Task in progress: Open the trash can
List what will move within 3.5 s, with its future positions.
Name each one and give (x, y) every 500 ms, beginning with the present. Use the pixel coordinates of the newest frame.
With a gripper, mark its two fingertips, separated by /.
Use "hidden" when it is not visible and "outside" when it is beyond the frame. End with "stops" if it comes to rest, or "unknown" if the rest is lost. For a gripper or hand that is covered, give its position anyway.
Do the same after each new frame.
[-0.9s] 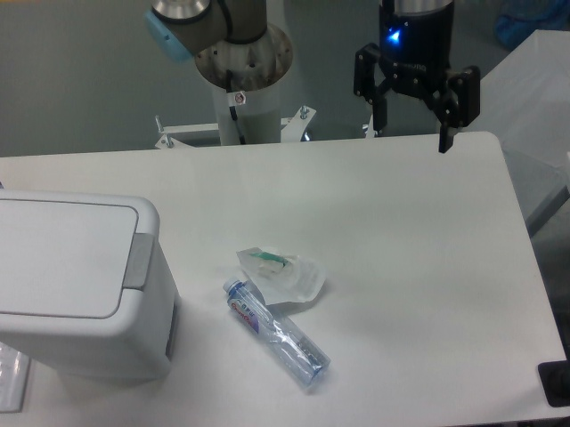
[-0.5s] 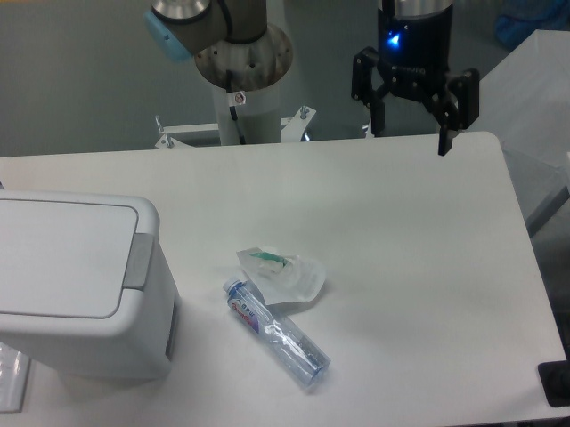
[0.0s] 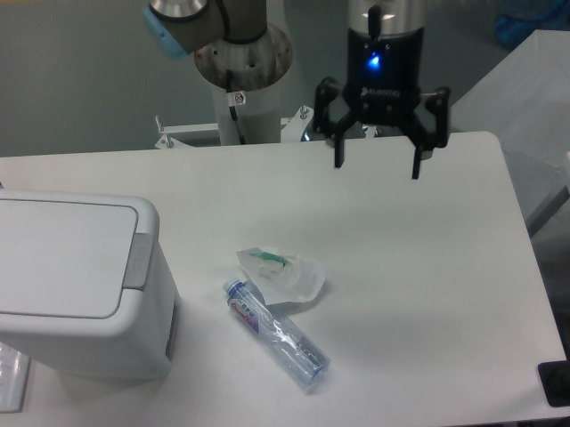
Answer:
gripper: (417, 172)/(346, 162) (349, 207)/(277, 203) (285, 245)/(212, 246) (250, 255)/(181, 256) (227, 260)/(159, 259) (215, 266)/(146, 264) (213, 271)/(145, 270) (213, 273)/(143, 271)

